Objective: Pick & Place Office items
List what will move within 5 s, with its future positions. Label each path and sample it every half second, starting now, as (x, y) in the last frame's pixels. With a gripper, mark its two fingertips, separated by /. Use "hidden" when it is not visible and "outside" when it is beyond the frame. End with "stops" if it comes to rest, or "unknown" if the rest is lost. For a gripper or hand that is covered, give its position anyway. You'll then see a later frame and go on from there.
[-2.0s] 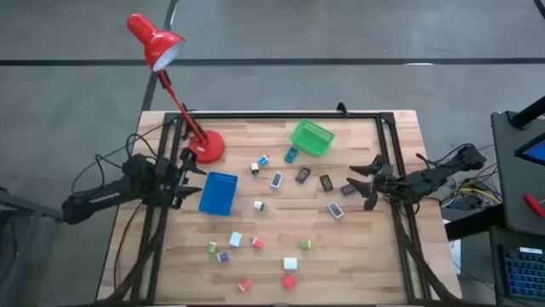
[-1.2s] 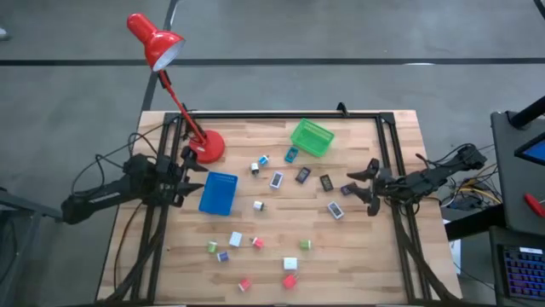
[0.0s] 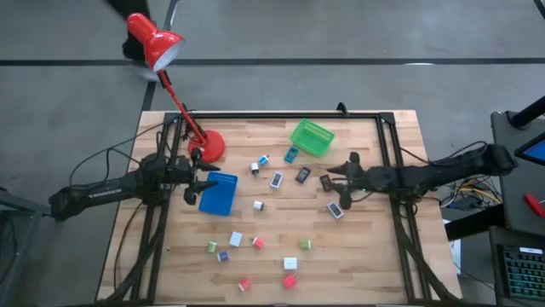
robot's right gripper: (322, 182)/(325, 171) (313, 182)/(318, 171) (310, 185)/(314, 173) (320, 187)/(325, 176) (323, 187)/(328, 176) (325, 195)/(331, 184) (324, 201)/(333, 186) (317, 192)/(328, 178) (316, 188)/(330, 176) stops

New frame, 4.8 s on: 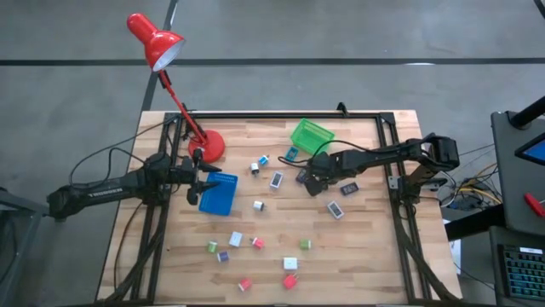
black miniature phone: (326, 182) (326, 182) (326, 182) (326, 182) (326, 182) (326, 182) hidden hidden (291, 188) (286, 181) (289, 180)
robot's right gripper: (314, 183)/(329, 174) (316, 187)/(331, 178) (315, 188)/(327, 180) (315, 188)/(323, 182) (316, 192)/(321, 188) (315, 193)/(319, 188) (307, 192)/(311, 186) (303, 194)/(306, 188) (289, 193)/(292, 186) (284, 184)/(286, 177) (288, 183)/(289, 175)

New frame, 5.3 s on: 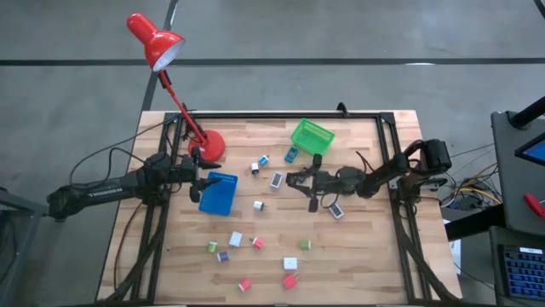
black miniature phone: (291, 179) (293, 164) (298, 153) (303, 144) (309, 138) hidden hidden hidden hidden hidden hidden
robot's right gripper: (288, 183)/(289, 175) (290, 166)/(292, 159) (294, 152)/(296, 146) (299, 144)/(303, 138) (305, 139)/(309, 135) (309, 138)/(313, 134) (309, 136)/(314, 131) (311, 138)/(314, 133) (307, 139)/(310, 134) (310, 141)/(313, 136) (310, 143)/(313, 138)

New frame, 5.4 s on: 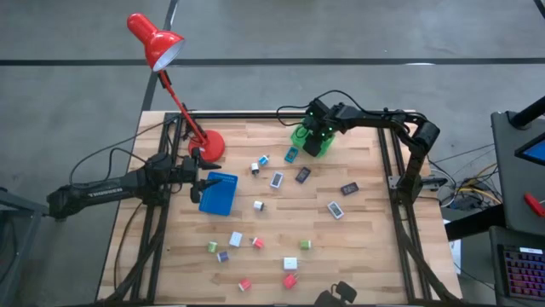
robot's left gripper: (222, 168)/(222, 180) (222, 168)/(222, 180) (222, 168)/(222, 180) (222, 168)/(222, 181) (222, 169)/(222, 181) (222, 169)/(222, 181) (222, 170)/(222, 182) (223, 177)/(221, 190) (229, 183)/(226, 196) (240, 191)/(236, 204) (249, 194)/(246, 207)
robot's right gripper: (309, 144)/(312, 139) (311, 147)/(315, 142) (312, 149)/(316, 142) (309, 147)/(315, 138) (309, 142)/(315, 132) (294, 135)/(300, 125) (279, 145)/(283, 132) (287, 170)/(290, 155) (290, 187)/(293, 173) (298, 200)/(301, 184) (319, 200)/(320, 184)

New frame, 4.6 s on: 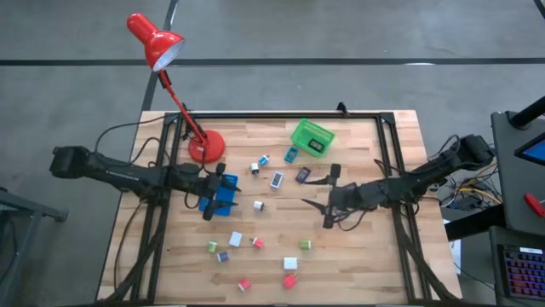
robot's left gripper: (241, 192)/(238, 205) (252, 194)/(249, 208) (258, 206)/(254, 219) (260, 207)/(256, 219) (259, 203)/(256, 215) (259, 202)/(256, 214) (260, 203)/(257, 215) (260, 203)/(258, 215) (260, 206)/(258, 212) (259, 207)/(257, 214) (263, 213)/(261, 219)
robot's right gripper: (302, 199)/(304, 184) (322, 198)/(324, 184) (328, 197)/(329, 183) (331, 202)/(332, 187) (339, 196)/(340, 182) stops

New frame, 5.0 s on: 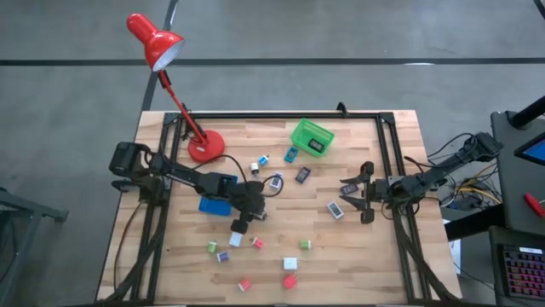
white and black USB charger: (261, 214) (273, 218) (277, 208) (269, 199) (260, 193) (250, 190) (240, 187) (233, 185) (222, 183) stops
robot's left gripper: (263, 213)/(261, 219) (275, 216)/(272, 222) (278, 205)/(276, 212) (268, 193)/(267, 200) (266, 193)/(265, 200) (247, 186)/(246, 193) (238, 185)/(238, 192) (234, 182)/(233, 189) (223, 181)/(223, 188) stops

